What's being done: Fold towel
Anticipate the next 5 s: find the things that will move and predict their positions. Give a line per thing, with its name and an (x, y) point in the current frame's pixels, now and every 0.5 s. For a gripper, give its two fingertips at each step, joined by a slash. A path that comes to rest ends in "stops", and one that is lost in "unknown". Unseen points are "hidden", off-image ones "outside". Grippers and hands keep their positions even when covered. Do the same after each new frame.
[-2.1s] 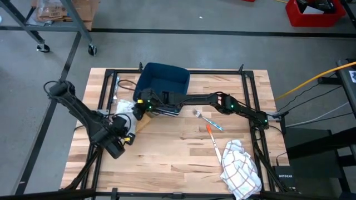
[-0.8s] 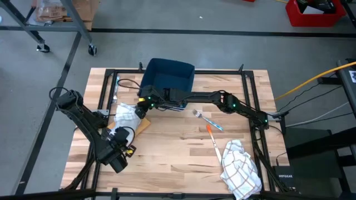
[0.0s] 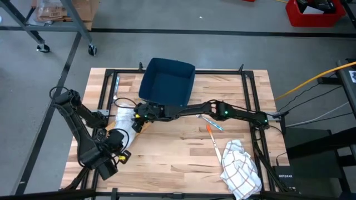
small white towel: (124, 126) (125, 128) (127, 128) (130, 129) (133, 130) (134, 130) (134, 131) (134, 132) (134, 131) (137, 129) (139, 128)
yellow cloth: (128, 126) (126, 128) (128, 132) (132, 134) (135, 137) (136, 137) (138, 137) (139, 137) (139, 137) (141, 136) (144, 135)
robot's left gripper: (122, 142)/(123, 142) (121, 143)/(121, 143) (117, 136)/(117, 136) (117, 131)/(118, 131) (118, 133)/(118, 133) (119, 134)/(119, 134) (121, 135)/(121, 135) (121, 136)/(122, 136) (121, 136)/(121, 136) (117, 137)/(117, 137) (117, 137)/(117, 137)
robot's right gripper: (132, 120)/(134, 116) (138, 126)/(140, 122) (138, 132)/(140, 129) (139, 140)/(141, 136) (131, 127)/(133, 124) (129, 129)/(132, 126) (130, 129)/(132, 125) (131, 130)/(133, 127) (133, 128)/(133, 128) (142, 117)/(142, 117) (154, 116)/(154, 116)

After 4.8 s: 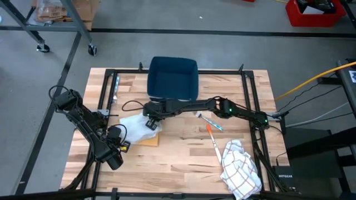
small white towel: (139, 128) (139, 128) (140, 128) (142, 127) (148, 123) (151, 122) (150, 123) stops
yellow cloth: (144, 135) (144, 136) (144, 136) (145, 136) (150, 133) (152, 132) (152, 134) stops
robot's left gripper: (117, 137)/(117, 137) (119, 139)/(119, 139) (122, 136)/(123, 136) (122, 129)/(123, 129) (122, 127)/(122, 127) (127, 130)/(127, 130) (141, 125)/(142, 125) stops
robot's right gripper: (153, 116)/(154, 115) (153, 115)/(153, 115) (149, 113)/(150, 113) (158, 115)/(158, 115) (164, 116)/(164, 116) (169, 116)/(169, 115) (164, 123)/(164, 122) (167, 125)/(167, 125) (168, 124)/(168, 124) (165, 127)/(167, 123) (164, 129)/(166, 124)

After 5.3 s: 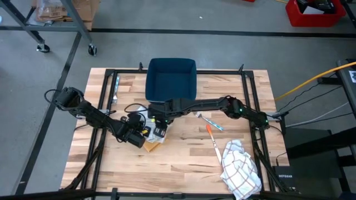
small white towel: (150, 124) (149, 124) (149, 124) (149, 126) (149, 129) (150, 132) (148, 133) (149, 134) stops
yellow cloth: (151, 136) (150, 136) (149, 136) (150, 138) (150, 141) (150, 142) stops
robot's left gripper: (142, 123)/(142, 123) (142, 124)/(142, 124) (140, 123)/(140, 123) (142, 125)/(142, 126) (145, 128)/(145, 128) (154, 136)/(154, 136) (156, 147)/(156, 147) stops
robot's right gripper: (159, 127)/(162, 122) (151, 128)/(153, 123) (160, 139)/(162, 134) (165, 144)/(166, 138) (166, 131)/(167, 125) (160, 122)/(161, 117) (168, 127)/(169, 122) (170, 129)/(171, 124) (163, 120)/(164, 115) (164, 114)/(166, 108) (161, 127)/(162, 121)

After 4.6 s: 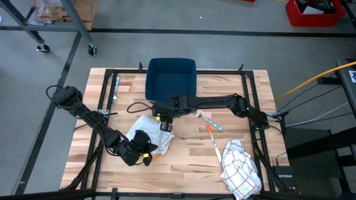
small white towel: (150, 135) (150, 136) (149, 134) (140, 123) (132, 114) stops
yellow cloth: (150, 144) (151, 145) (150, 143) (141, 132) (133, 122) stops
robot's left gripper: (157, 148)/(157, 148) (156, 150)/(157, 150) (152, 145)/(152, 145) (148, 135)/(148, 136) (132, 117)/(132, 117) (143, 118)/(143, 118) (157, 139)/(157, 139) (156, 150)/(156, 151) stops
robot's right gripper: (163, 117)/(165, 111) (161, 130)/(162, 125) (164, 137)/(165, 132) (168, 138)/(168, 132) (176, 137)/(176, 130) (191, 156)/(192, 149) (210, 185)/(212, 178) outside/(240, 196) outside/(238, 199) (237, 196)/(241, 191) (234, 195)/(238, 190)

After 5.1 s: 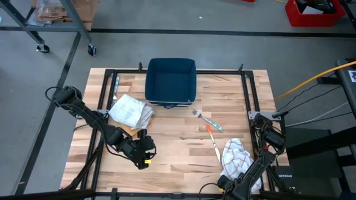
white checkered towel: (240, 168) (240, 168) (237, 169) (223, 172) (205, 171) (188, 163) (181, 155) (178, 146) (178, 140) (177, 136) (176, 135)
orange-handled knife: (215, 144) (215, 144) (214, 144) (213, 144) (210, 143) (207, 143) hidden (206, 141) stops
robot's left gripper: (156, 148)/(156, 154) (155, 148)/(156, 154) (156, 148)/(156, 154) (161, 159)/(161, 163) (164, 158)/(163, 165) (168, 150)/(168, 158) (168, 155)/(167, 163) (168, 155)/(166, 163) (164, 158)/(162, 166) (164, 158)/(163, 166) (164, 161)/(164, 162)
robot's right gripper: (234, 194)/(238, 190) (235, 191)/(236, 190) (214, 196)/(215, 196) (193, 180)/(193, 180) (174, 162)/(175, 162) (164, 149)/(164, 149) (169, 133)/(169, 132) (170, 116)/(170, 115) (175, 105)/(176, 104) (175, 100)/(175, 100) (175, 100)/(175, 100)

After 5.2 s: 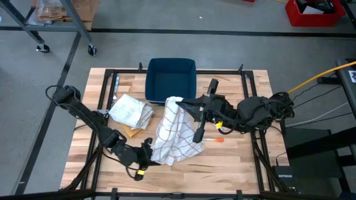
white checkered towel: (176, 134) (176, 119) (171, 98) (170, 92) (172, 111) (175, 138) (172, 146) (172, 155) (171, 156) (171, 153) (169, 156)
robot's left gripper: (161, 164)/(161, 164) (146, 138)/(146, 138) (133, 82)/(133, 82) (142, 79)/(142, 79) (131, 115)/(131, 115) (125, 154)/(125, 154) (118, 179)/(118, 179) (113, 187)/(113, 187) (123, 178)/(123, 178) (127, 161)/(127, 161) (126, 164)/(126, 164)
robot's right gripper: (176, 100)/(176, 99) (192, 78)/(192, 78) (208, 55)/(209, 55) (218, 56)/(218, 56) (226, 92)/(226, 91) (231, 128)/(231, 128) (227, 137)/(227, 137) (224, 171)/(224, 171) (218, 177)/(218, 177) (208, 176)/(208, 174) (199, 184)/(200, 181)

